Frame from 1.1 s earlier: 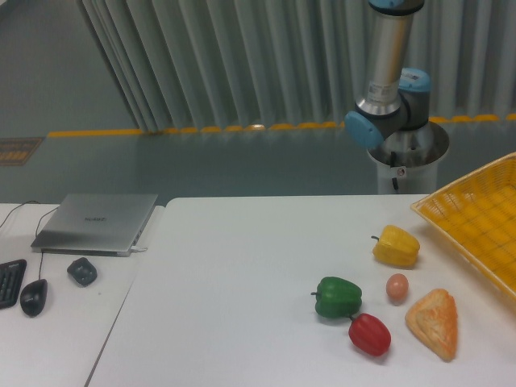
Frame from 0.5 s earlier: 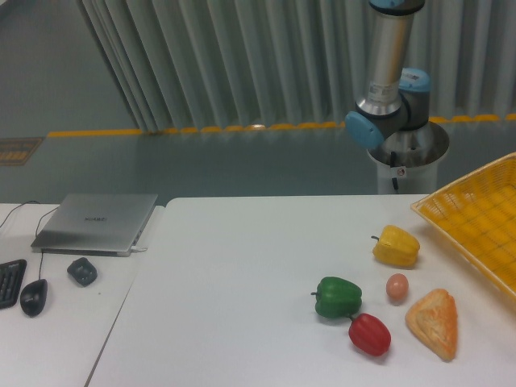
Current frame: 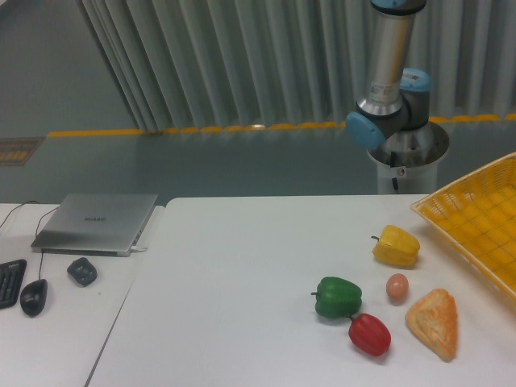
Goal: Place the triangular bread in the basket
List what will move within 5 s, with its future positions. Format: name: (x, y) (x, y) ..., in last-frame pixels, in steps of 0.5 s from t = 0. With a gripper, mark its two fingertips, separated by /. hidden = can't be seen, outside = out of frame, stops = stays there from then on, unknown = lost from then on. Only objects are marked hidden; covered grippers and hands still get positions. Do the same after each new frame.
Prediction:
gripper: outside outside outside outside outside outside/(503, 187) (501, 234)/(451, 219) (491, 271)/(441, 255) (472, 297)/(426, 277) (469, 309)/(424, 288) (468, 318)/(424, 296)

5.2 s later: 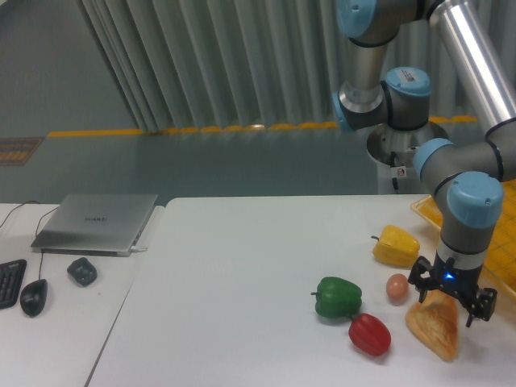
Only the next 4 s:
triangular bread: (435, 323) (436, 326) (439, 329) (455, 300) (477, 265) (502, 234) (514, 224) (509, 256) (509, 260)
gripper: (469, 320)/(425, 298) (463, 325)/(424, 305) (450, 321)/(441, 316) (462, 305)/(457, 303) (482, 242)/(477, 240) (514, 225)/(506, 220) outside outside outside

